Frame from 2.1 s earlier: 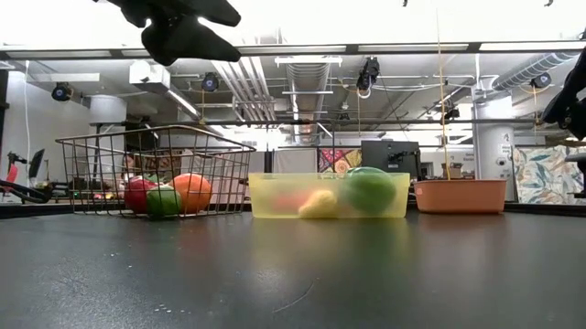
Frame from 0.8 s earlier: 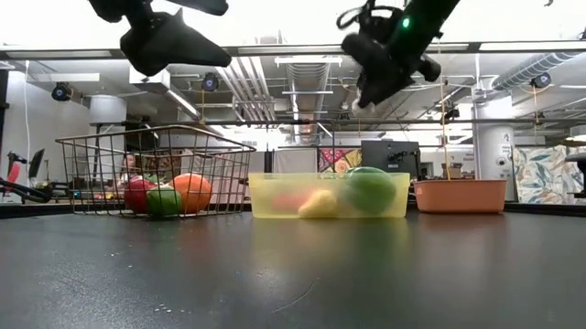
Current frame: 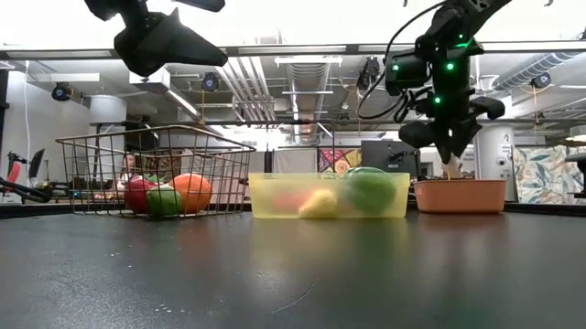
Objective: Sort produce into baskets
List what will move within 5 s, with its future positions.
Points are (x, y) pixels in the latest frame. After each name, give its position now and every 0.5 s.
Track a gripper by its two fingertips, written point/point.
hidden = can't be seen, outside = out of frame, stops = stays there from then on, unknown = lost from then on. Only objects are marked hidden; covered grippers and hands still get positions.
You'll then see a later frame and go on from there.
yellow corn cob: hidden hidden hidden hidden hidden hidden hidden hidden (361, 6) (341, 12) (334, 27)
left gripper: (226, 60)/(223, 5) (226, 60)/(223, 6) (227, 60)/(223, 6) (228, 59)/(222, 7) (228, 58)/(221, 8) (228, 58)/(221, 8) (231, 53)/(225, 1) (233, 50)/(227, 0) (234, 49)/(228, 0) (235, 46)/(229, 0) (238, 42)/(232, 0)
right gripper: (446, 164)/(457, 159) (435, 162)/(451, 157) (432, 128)/(440, 132) outside outside outside outside (470, 35)/(477, 41) (346, 0)/(357, 0) (326, 4)/(335, 6) (320, 16)/(328, 22)

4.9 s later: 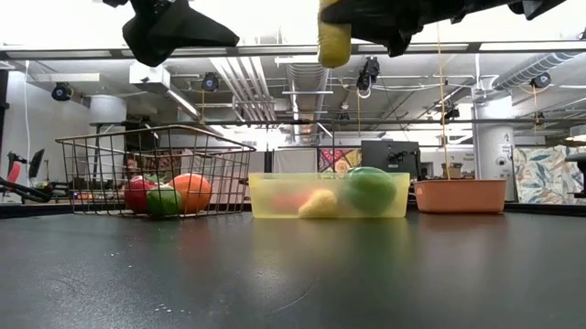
yellow corn cob: (334, 27) (333, 27) (332, 45) (331, 63) (333, 83) (344, 108) (349, 141) (331, 196) stops
left gripper: (238, 41)/(232, 0) (237, 43)/(232, 0) (240, 51)/(239, 4) (243, 60)/(247, 8) (245, 67)/(253, 11) (245, 67)/(253, 10) (245, 65)/(252, 8) (214, 49)/(212, 0) (91, 14)/(82, 0) outside outside
right gripper: (320, 16)/(328, 22) (319, 16)/(327, 23) (319, 38)/(327, 43) (319, 60)/(327, 64) (322, 83)/(330, 86) (334, 109)/(343, 111) (343, 131)/(355, 133) (337, 124)/(354, 131) (318, 94)/(331, 106) (315, 82)/(327, 96) (312, 71)/(322, 87)

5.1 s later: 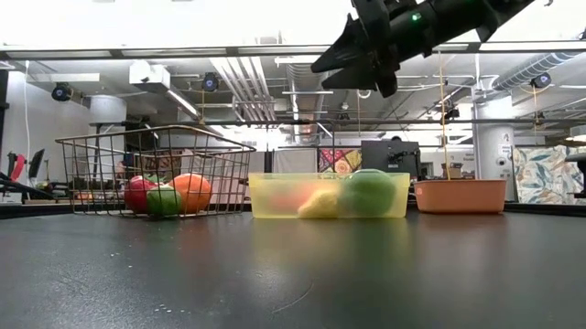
pale red apple: hidden hidden hidden hidden hidden (16, 40) (71, 24) (125, 12) (136, 38) (144, 86) (153, 129)
left gripper: outside outside outside outside outside (0, 53)/(25, 37) (49, 30)/(91, 24) (103, 15)/(148, 17) (124, 41)/(153, 47) (137, 91)/(155, 96) (149, 137)/(160, 140)
right gripper: (311, 69)/(321, 85) (311, 72)/(321, 88) (311, 72)/(321, 88) (311, 73)/(322, 88) (311, 73)/(322, 89) (311, 73)/(322, 89) (311, 73)/(322, 89) (311, 73)/(323, 89) (314, 79)/(326, 96) (316, 83)/(328, 100) (316, 83)/(328, 100)

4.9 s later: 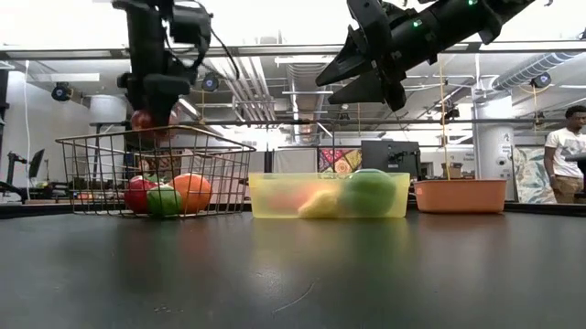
pale red apple: (154, 125) (148, 145) (155, 150) (158, 153) (148, 170) (135, 195) stops
left gripper: (149, 133)/(162, 135) (148, 154)/(149, 160) (154, 156)/(156, 161) (156, 158)/(160, 164) (153, 155)/(158, 162) (157, 132)/(167, 135) (171, 75)/(184, 60) (208, 37)/(217, 15) (246, 31)/(249, 4) (241, 33)/(234, 0) (203, 36)/(192, 1)
right gripper: (316, 83)/(328, 100) (316, 84)/(328, 101) (317, 86)/(329, 103) (318, 88)/(331, 104) (319, 90)/(332, 106) (320, 93)/(333, 109) (320, 93)/(332, 107) (320, 93)/(330, 104) (314, 72)/(320, 85) (313, 38)/(316, 54) (348, 12)/(346, 30)

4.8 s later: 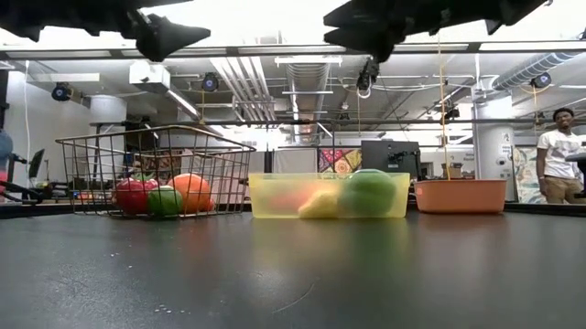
left gripper: (210, 34)/(200, 0) (194, 40)/(179, 2) (172, 45)/(147, 3) (166, 57)/(138, 16) (164, 70)/(135, 31) (162, 84)/(132, 46) (162, 89)/(133, 53) (163, 92)/(134, 57) (162, 96)/(134, 60) stops
right gripper: (323, 20)/(324, 37) (385, 0)/(380, 19) (403, 14)/(396, 34) (417, 19)/(408, 40) (429, 22)/(419, 43) (442, 25)/(430, 46) (442, 38)/(431, 58) (440, 54)/(429, 73) stops

